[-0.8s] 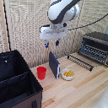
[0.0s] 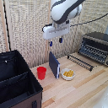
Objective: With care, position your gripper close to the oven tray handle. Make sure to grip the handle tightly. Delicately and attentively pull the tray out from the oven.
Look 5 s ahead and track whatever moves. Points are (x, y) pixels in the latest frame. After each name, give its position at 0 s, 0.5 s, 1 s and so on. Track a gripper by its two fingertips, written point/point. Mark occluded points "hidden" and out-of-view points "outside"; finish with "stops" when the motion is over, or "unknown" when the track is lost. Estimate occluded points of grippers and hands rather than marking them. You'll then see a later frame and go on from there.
gripper: (60, 42)/(52, 45) (64, 42)/(56, 46) (67, 43)/(60, 48) (70, 43)/(64, 49) (72, 41)/(66, 48) (74, 40)/(69, 48) (78, 40)/(74, 48) (79, 39)/(76, 47) (81, 41)/(78, 49) (83, 42)/(79, 50) (86, 43)/(82, 50)

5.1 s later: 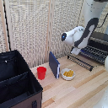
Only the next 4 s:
black oven tray: (99, 47) (99, 47) (99, 47) (99, 47) (99, 47) (99, 47) (99, 47) (97, 48) (95, 49)
gripper: (87, 43)/(83, 50) (92, 44)/(87, 51) (94, 47)/(90, 53) (97, 47)/(92, 54) (94, 49)/(92, 52) (93, 49)/(92, 49) (92, 49)/(92, 49) (89, 50)/(89, 51) (86, 51)/(86, 52)

